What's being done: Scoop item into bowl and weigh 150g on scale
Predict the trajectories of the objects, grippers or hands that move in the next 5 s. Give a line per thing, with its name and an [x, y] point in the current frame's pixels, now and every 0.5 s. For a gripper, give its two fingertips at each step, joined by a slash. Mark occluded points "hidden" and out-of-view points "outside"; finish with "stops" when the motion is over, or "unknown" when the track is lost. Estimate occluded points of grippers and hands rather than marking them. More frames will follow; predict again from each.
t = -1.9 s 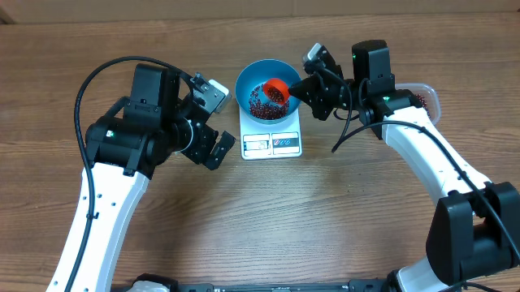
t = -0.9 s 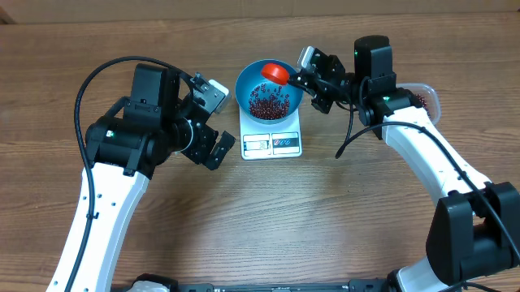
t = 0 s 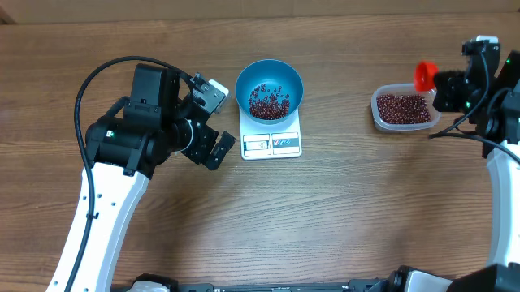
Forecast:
red measuring scoop: [427, 77] [428, 101] hidden hidden [411, 109] [411, 108] [415, 107] [414, 104] [405, 95] [367, 89] [322, 84]
robot's right gripper: [436, 76]/[436, 76] [436, 96]/[436, 96] [415, 102]/[415, 102] [410, 105]/[410, 105] [413, 108]/[413, 108] [416, 111]/[416, 111] [431, 112]/[431, 112] [427, 109]/[427, 109] [422, 101]/[422, 101] [382, 89]/[382, 89] [333, 84]/[333, 84]

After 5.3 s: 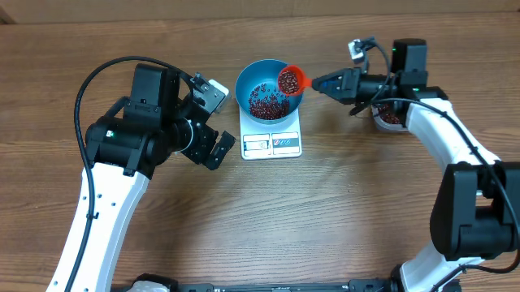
red measuring scoop: [295, 81] [290, 83] [285, 84] [281, 84] [278, 76] [304, 73] [349, 72] [394, 71] hidden hidden hidden
robot's right gripper: [313, 84]/[313, 84] [291, 90]/[291, 90] [296, 87]/[296, 87] [291, 89]/[291, 89] [286, 88]/[286, 88] [289, 80]/[289, 80] [302, 67]/[302, 67] [407, 79]/[407, 79] [411, 99]/[411, 99] [410, 107]/[410, 107] [399, 111]/[399, 111]

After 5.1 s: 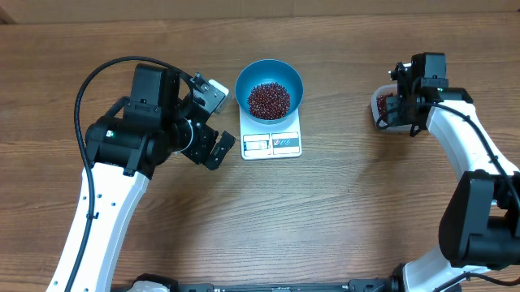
red measuring scoop: hidden hidden hidden [401, 108] [400, 108] [404, 109] [410, 108] [417, 106] [417, 96] [383, 88] [334, 88]
robot's right gripper: [397, 112]/[397, 112] [395, 113]/[395, 113] [404, 113]/[404, 113] [400, 111]/[400, 111] [400, 111]/[400, 111] [408, 113]/[408, 113] [415, 113]/[415, 113] [432, 112]/[432, 112] [432, 105]/[432, 105] [403, 94]/[403, 94] [347, 95]/[347, 95]

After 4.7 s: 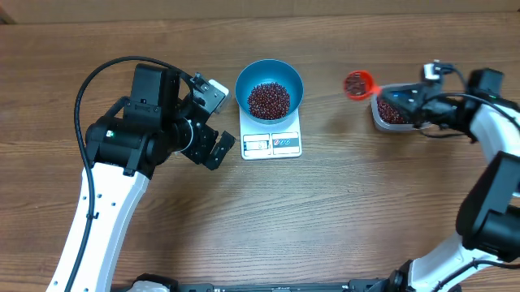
red measuring scoop: [362, 86] [314, 89] [287, 88] [286, 84] [285, 81] [284, 77] [283, 70] hidden hidden hidden [416, 88]
robot's right gripper: [378, 94]/[378, 94] [333, 93]/[333, 93] [305, 91]/[305, 91] [299, 90]/[299, 90] [299, 85]/[299, 85] [300, 81]/[300, 81] [297, 77]/[297, 77] [292, 75]/[292, 75] [304, 57]/[304, 57] [417, 67]/[417, 67] [422, 101]/[422, 101]

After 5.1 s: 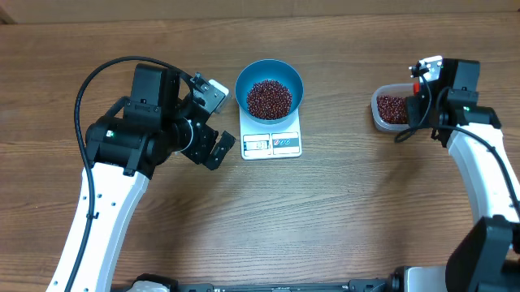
red measuring scoop: [416, 88] [405, 99] [399, 105] [406, 111] [411, 109] [417, 100] [385, 92] [326, 89] [288, 85] [282, 81] [277, 76]
robot's right gripper: [419, 103]/[419, 103] [408, 118]/[408, 118] [397, 117]/[397, 117] [405, 120]/[405, 120] [421, 116]/[421, 116] [428, 110]/[428, 110] [393, 101]/[393, 101] [332, 96]/[332, 96] [295, 100]/[295, 100] [286, 100]/[286, 100] [291, 89]/[291, 89]

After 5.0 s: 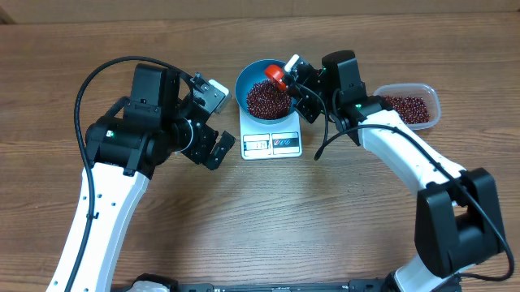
red measuring scoop: [277, 76] [279, 62] [282, 60] [401, 49] [415, 97] [401, 105] [404, 106] [413, 98] [389, 93] [341, 90] [294, 87]
robot's right gripper: [291, 89]/[291, 89] [294, 79]/[294, 79] [298, 75]/[298, 75] [407, 71]/[407, 71] [416, 106]/[416, 106] [398, 116]/[398, 116] [409, 115]/[409, 115] [430, 110]/[430, 110] [410, 97]/[410, 97] [337, 94]/[337, 94] [293, 100]/[293, 100]

